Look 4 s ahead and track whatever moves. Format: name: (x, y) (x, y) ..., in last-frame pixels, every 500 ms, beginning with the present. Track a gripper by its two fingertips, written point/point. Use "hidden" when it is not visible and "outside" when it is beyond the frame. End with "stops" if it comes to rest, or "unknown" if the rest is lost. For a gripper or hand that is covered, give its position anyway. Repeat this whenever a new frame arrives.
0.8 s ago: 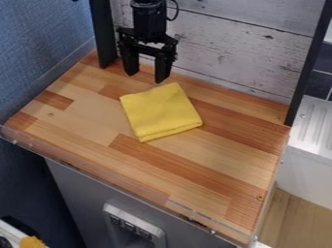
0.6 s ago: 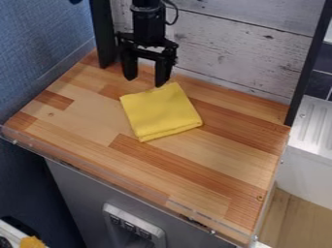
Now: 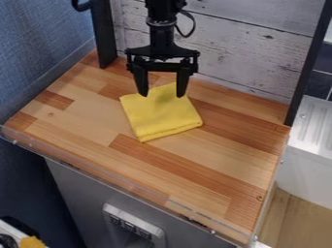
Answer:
folded yellow cloth: (160, 112) (160, 112) (160, 112) (161, 112) (163, 111) (166, 108) (168, 105) (170, 103) (170, 103)
black robot gripper: (145, 96)/(179, 97) (164, 103)/(180, 103) (175, 112)/(181, 111) (175, 122)/(180, 121) (169, 118)/(177, 118) (152, 104)/(167, 107) (136, 90)/(158, 96) (116, 78)/(143, 86) (83, 74)/(108, 83)

